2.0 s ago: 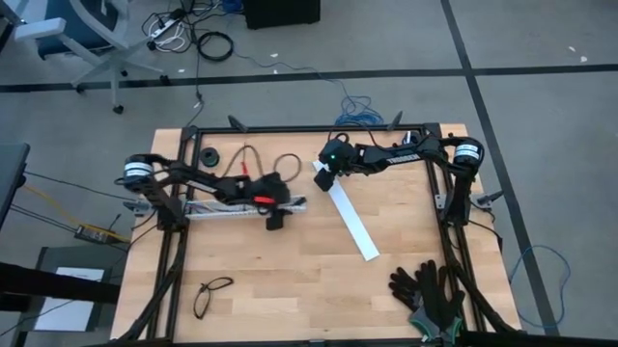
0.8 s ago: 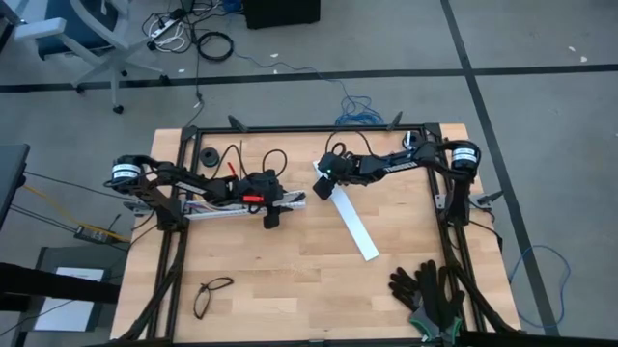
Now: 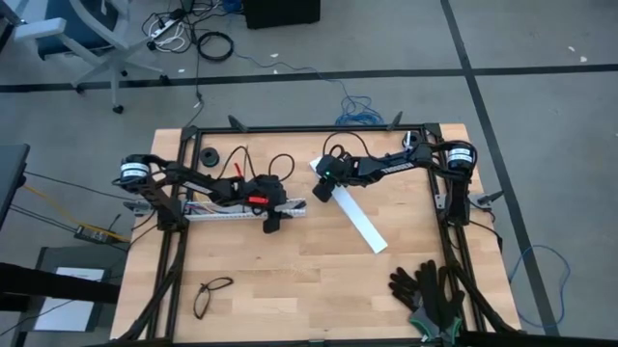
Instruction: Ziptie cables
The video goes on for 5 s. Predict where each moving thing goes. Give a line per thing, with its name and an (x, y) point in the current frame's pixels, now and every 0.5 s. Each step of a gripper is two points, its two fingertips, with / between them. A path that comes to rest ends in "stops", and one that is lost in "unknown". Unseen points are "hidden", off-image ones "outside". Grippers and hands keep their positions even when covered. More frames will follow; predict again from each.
white duct cover strip: (348, 204) (357, 209) (357, 209) (359, 204) (360, 200) (361, 195) (361, 197) (362, 200) stops
robot's right gripper: (323, 182)/(328, 176) (321, 186)/(323, 182) (325, 186)/(330, 178) (325, 188)/(335, 172) (325, 191)/(332, 179) (326, 187)/(329, 181) (325, 191)/(327, 185) (323, 193)/(327, 179) (325, 194)/(331, 176) (320, 196)/(325, 179) (317, 197)/(321, 180)

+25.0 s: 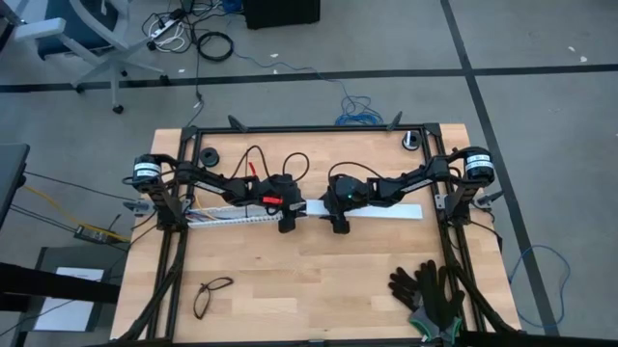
robot's right gripper: (319, 218)/(318, 202) (317, 216)/(315, 200) (316, 215)/(314, 199) (313, 212)/(312, 196) (315, 203)/(315, 202) (314, 205)/(314, 204) (317, 206)/(317, 205) (317, 205)/(317, 205) (324, 202)/(324, 202) stops

